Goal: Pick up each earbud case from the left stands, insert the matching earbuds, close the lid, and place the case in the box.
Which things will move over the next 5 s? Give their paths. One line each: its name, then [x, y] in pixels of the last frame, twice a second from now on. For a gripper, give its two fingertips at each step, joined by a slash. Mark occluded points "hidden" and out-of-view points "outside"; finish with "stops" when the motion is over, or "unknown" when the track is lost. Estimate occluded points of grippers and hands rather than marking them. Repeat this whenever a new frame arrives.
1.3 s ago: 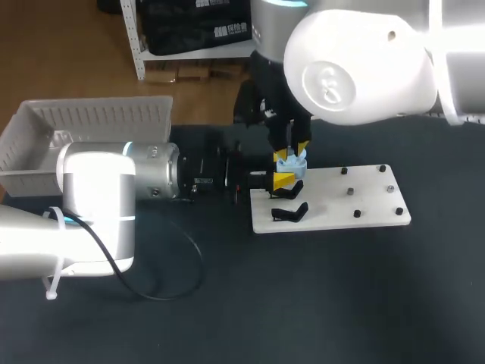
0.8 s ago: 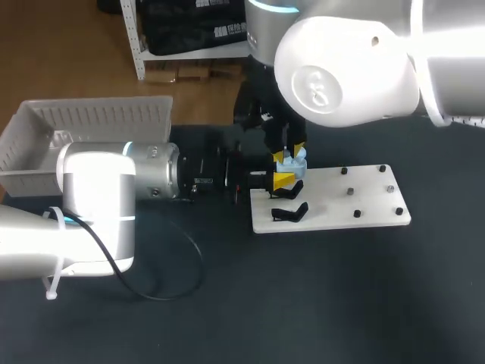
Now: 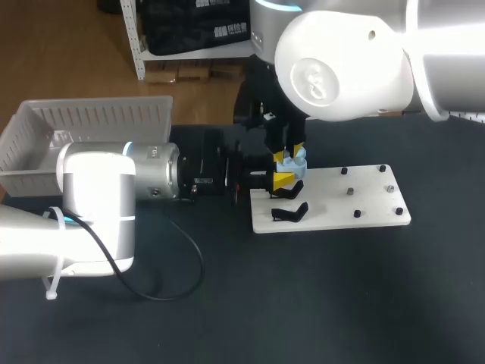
robot's right gripper: [284, 160]/[292, 156] [286, 160]/[294, 156] [286, 162]/[294, 158] [285, 161]/[293, 157] [285, 160]/[292, 157] [284, 162]/[292, 158] [284, 163]/[292, 160] [272, 156]/[306, 142] [296, 126]/[347, 125] [303, 143]/[352, 144] [303, 156]/[353, 155]

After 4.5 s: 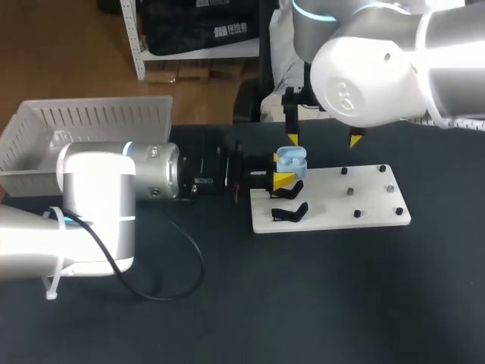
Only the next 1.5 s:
light blue earbud case: [292, 163] [292, 166] [292, 166] [238, 143]
robot's left gripper: [293, 165]/[293, 175] [293, 165]/[293, 175] [293, 165]/[293, 175] [239, 143]/[241, 151]
robot's right gripper: [303, 143]/[352, 144] [303, 156]/[353, 155] [323, 123]/[375, 129] [343, 124]/[395, 138]

